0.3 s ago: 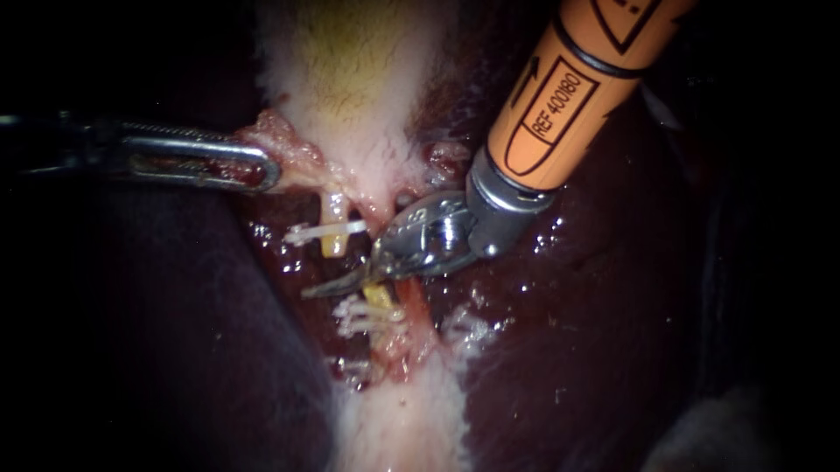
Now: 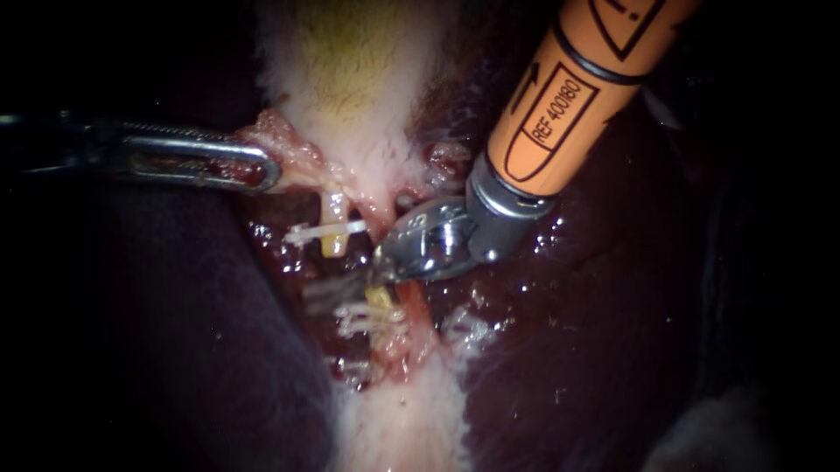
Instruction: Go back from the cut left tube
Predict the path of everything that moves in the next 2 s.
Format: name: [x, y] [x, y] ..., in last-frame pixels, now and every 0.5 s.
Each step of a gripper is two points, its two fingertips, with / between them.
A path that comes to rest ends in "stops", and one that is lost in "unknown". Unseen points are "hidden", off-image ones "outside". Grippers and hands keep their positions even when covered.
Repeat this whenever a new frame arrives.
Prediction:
right gripper: [304, 287]/[307, 309] [319, 275]/[320, 338] [394, 260]/[393, 328] [468, 244]/[466, 317] [513, 235]/[509, 311]

